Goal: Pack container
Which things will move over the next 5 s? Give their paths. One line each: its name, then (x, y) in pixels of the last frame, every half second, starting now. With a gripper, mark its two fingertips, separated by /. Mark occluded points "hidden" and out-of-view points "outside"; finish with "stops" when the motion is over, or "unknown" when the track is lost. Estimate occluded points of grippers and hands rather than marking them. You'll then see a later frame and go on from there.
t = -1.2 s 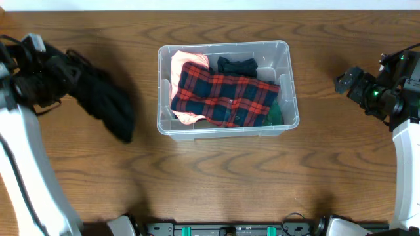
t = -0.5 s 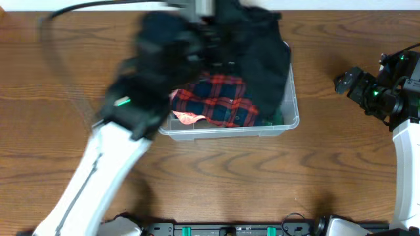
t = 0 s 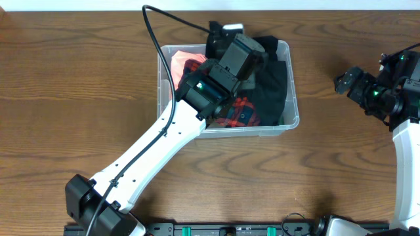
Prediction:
black garment: (253, 80) (231, 88) (227, 90) stops
robot's left gripper: (236, 62)/(237, 62) (191, 93)/(218, 92) (206, 58)/(214, 59) (216, 87)/(221, 87) (183, 62)/(218, 65) (85, 127)/(137, 125) (42, 172)/(94, 161) (55, 159)/(100, 142) (70, 154)/(102, 133) (81, 143)/(111, 125) (85, 145)/(113, 128)

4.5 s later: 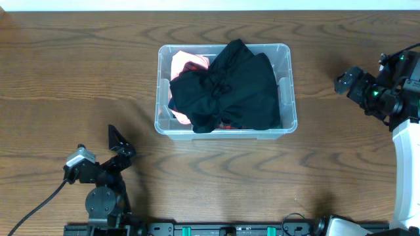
robot's right gripper: (337, 79)/(364, 97) (337, 79)/(364, 97) (337, 79)/(364, 97) (337, 79)/(364, 97) (327, 92)/(358, 106) (317, 117)/(357, 114) (313, 129)/(352, 126) (304, 133)/(339, 132) stops

